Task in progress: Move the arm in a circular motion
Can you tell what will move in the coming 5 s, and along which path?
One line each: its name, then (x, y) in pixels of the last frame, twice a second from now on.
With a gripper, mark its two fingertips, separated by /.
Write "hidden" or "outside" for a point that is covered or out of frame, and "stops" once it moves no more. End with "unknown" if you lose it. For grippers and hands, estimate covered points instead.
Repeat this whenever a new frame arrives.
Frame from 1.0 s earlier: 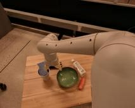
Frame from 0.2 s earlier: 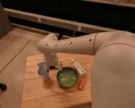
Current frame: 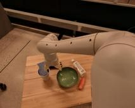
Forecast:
robot's right gripper: (47, 71)/(60, 70) (47, 71)/(60, 70) (47, 71)/(60, 70) (48, 69)/(61, 68) (61, 57)/(74, 56) (61, 49)/(73, 46) (46, 56)/(57, 52) (39, 63)/(52, 59) (51, 67)/(64, 65) (65, 62)/(79, 62) (60, 57)/(72, 54)

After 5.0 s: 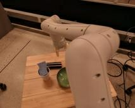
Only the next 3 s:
white paper cup: (44, 74) (44, 74) (44, 74) (44, 74) (44, 74) (44, 76) (44, 77)
blue snack packet: (43, 68) (43, 68) (43, 68) (43, 68) (43, 68) (41, 72) (41, 73)
robot's right gripper: (60, 57)/(72, 54) (47, 65)/(59, 61) (57, 69)/(69, 66) (68, 60)/(80, 58) (51, 60)/(62, 55) (40, 66)/(51, 61) (49, 65)/(60, 60)

